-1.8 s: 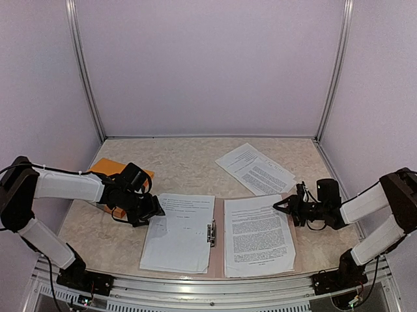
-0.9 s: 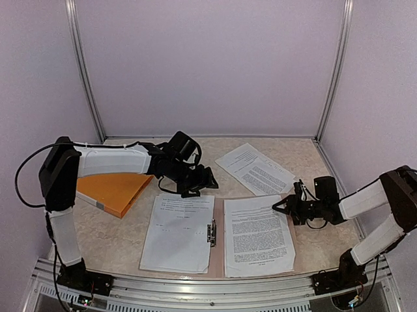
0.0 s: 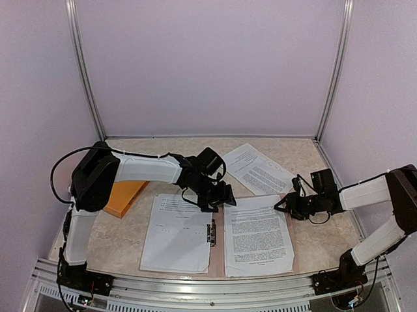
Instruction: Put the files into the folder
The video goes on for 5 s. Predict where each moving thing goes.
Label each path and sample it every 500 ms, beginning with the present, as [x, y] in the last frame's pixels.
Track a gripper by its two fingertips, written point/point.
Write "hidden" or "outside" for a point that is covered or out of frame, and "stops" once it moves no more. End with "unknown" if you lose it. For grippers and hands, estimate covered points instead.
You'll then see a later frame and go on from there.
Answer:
pink-brown folder: [220, 235] [220, 235] [220, 235] [220, 235] [220, 235] [220, 233] [213, 233] [204, 233] [194, 233] [183, 234] [171, 235]
stack of densely printed pages: [257, 236] [257, 236] [258, 236] [259, 235] [258, 234] [257, 231] [249, 231] [238, 230] [228, 228] [218, 226] [202, 229]
stack of sparsely printed pages: [179, 233] [179, 233] [179, 233] [179, 233] [179, 233] [178, 234] [172, 235] [166, 236] [162, 236] [159, 237] [158, 238]
robot's left gripper: [219, 211]/[236, 205] [225, 211]/[241, 206] [228, 211]/[243, 206] [231, 212]/[246, 207] [220, 208]/[239, 203] [219, 194]/[238, 189] [213, 193]/[233, 187] [208, 205]/[228, 199] [202, 192]/[222, 184] [189, 190]/[209, 181] [173, 189]/[193, 179]
robot's right gripper: [275, 207]/[282, 211] [275, 207]/[282, 212] [275, 207]/[282, 212] [275, 207]/[282, 212] [276, 200]/[282, 204] [276, 191]/[281, 196] [267, 192]/[272, 196] [258, 184]/[262, 188] [243, 179]/[247, 183] [226, 175]/[230, 179] [204, 172]/[210, 176]

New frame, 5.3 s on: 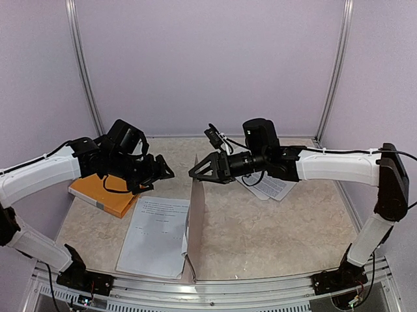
pink-brown folder: [166, 235] [164, 229] [161, 240] [161, 240] [161, 240] [161, 240] [169, 234] [193, 218] [202, 198] [193, 191] [190, 190]
robot's left gripper: [154, 186]/[173, 175] [122, 180]/[141, 166] [121, 203]/[141, 191] [126, 227]/[146, 216] [127, 232]/[146, 221] [120, 224]/[138, 212] [127, 229]/[144, 219] [154, 215]/[168, 206] [170, 189]/[184, 179] [160, 168]/[173, 157] [151, 160]/[169, 149]
robot's right gripper: [190, 174]/[197, 178] [169, 194]/[178, 196] [173, 209]/[184, 208] [192, 228]/[206, 223] [189, 227]/[201, 224] [186, 226]/[197, 224] [186, 226]/[197, 224] [209, 204]/[218, 203] [219, 175]/[226, 175] [202, 163]/[209, 165] [204, 161]/[218, 162]

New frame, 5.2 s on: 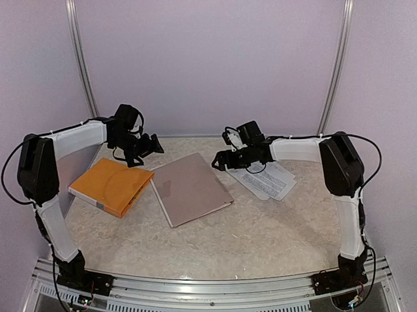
pink-brown folder: [190, 190] [190, 190] [184, 185] [174, 179] [172, 176] stops
orange folder: [111, 186] [111, 186] [111, 186] [111, 186] [111, 186] [111, 186] [111, 186] [111, 185] [123, 173] [165, 161] [208, 166]
robot's left gripper: [144, 163]/[164, 152] [133, 178]/[156, 168] [122, 190]/[146, 180] [108, 194]/[133, 188] [113, 195]/[137, 196] [116, 201]/[131, 205] [119, 201]/[128, 204] [124, 201]/[124, 201] [124, 188]/[124, 188] [154, 170]/[154, 170] [198, 175]/[199, 175]
robot's right gripper: [212, 165]/[229, 164] [224, 205]/[239, 192] [223, 213]/[235, 199] [201, 199]/[215, 189] [199, 195]/[215, 186] [200, 198]/[215, 190] [198, 198]/[213, 191] [198, 199]/[214, 192] [201, 201]/[218, 194] [226, 194]/[245, 188] [260, 177]/[280, 175]

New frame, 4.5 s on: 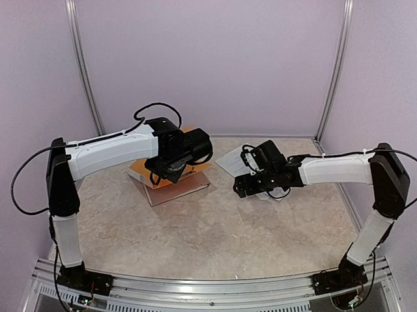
orange folder: [169, 160] [212, 167] [197, 171] [194, 176] [200, 178] [207, 177] [215, 176] [221, 177] [223, 177] [236, 172] [251, 167]
fanned loose printed sheets: [257, 172] [257, 172] [257, 172] [257, 172] [257, 172] [257, 172] [257, 172] [257, 172] [257, 172] [265, 171] [274, 171]
robot's left gripper: [161, 169]/[161, 169] [203, 177]/[203, 177] [186, 187]/[186, 187] [190, 200]/[190, 200] [203, 204]/[203, 204] [206, 206]/[207, 206] [212, 202]/[212, 202] [220, 198]/[220, 198] [221, 201]/[221, 201] [223, 202]/[226, 203] [202, 192]/[230, 201]
robot's right gripper: [234, 188]/[253, 184] [262, 176]/[282, 175] [253, 176]/[272, 175] [230, 151]/[245, 154] [220, 154]/[233, 160] [235, 155]/[249, 160] [245, 160]/[259, 166] [250, 149]/[262, 155] [233, 159]/[245, 163] [243, 161]/[243, 161] [254, 151]/[254, 151]

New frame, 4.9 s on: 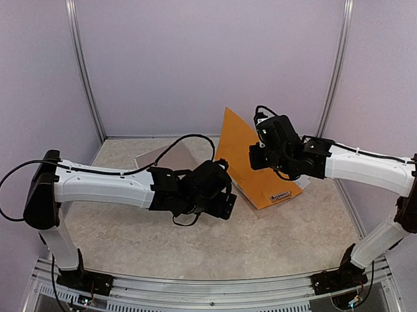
orange folder: [253, 165] [232, 181] [223, 185] [221, 190] [226, 189] [229, 191] [227, 197] [223, 202] [219, 206] stops
robot's left gripper: [206, 193]/[232, 203] [145, 176]/[174, 169] [113, 178]/[141, 166] [138, 178]/[165, 170] [181, 186]/[200, 180] [178, 201]/[190, 198] [179, 205]/[181, 204] [166, 208]/[170, 208] [160, 210]/[164, 210] stops
robot's right gripper: [255, 150]/[255, 150] [212, 181]/[212, 181] [170, 225]/[180, 211] [182, 232]/[200, 212] [211, 226]/[228, 210] [249, 194]/[268, 190] [272, 196]/[289, 194] [278, 216]/[288, 215] [272, 221]/[278, 221] [271, 223]/[275, 223] [271, 226]/[274, 226]

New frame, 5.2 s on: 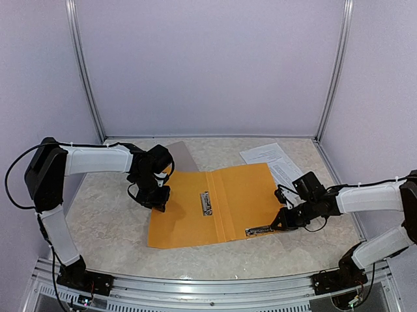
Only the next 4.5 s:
robot's left gripper: [160, 210]/[164, 211] [160, 210]/[164, 211] [154, 209]/[165, 211] [149, 200]/[168, 203] [139, 197]/[165, 201] [177, 185]/[200, 195] [232, 209]/[243, 220] [253, 221]/[257, 232] [253, 225]/[255, 234] [251, 227]/[253, 234]

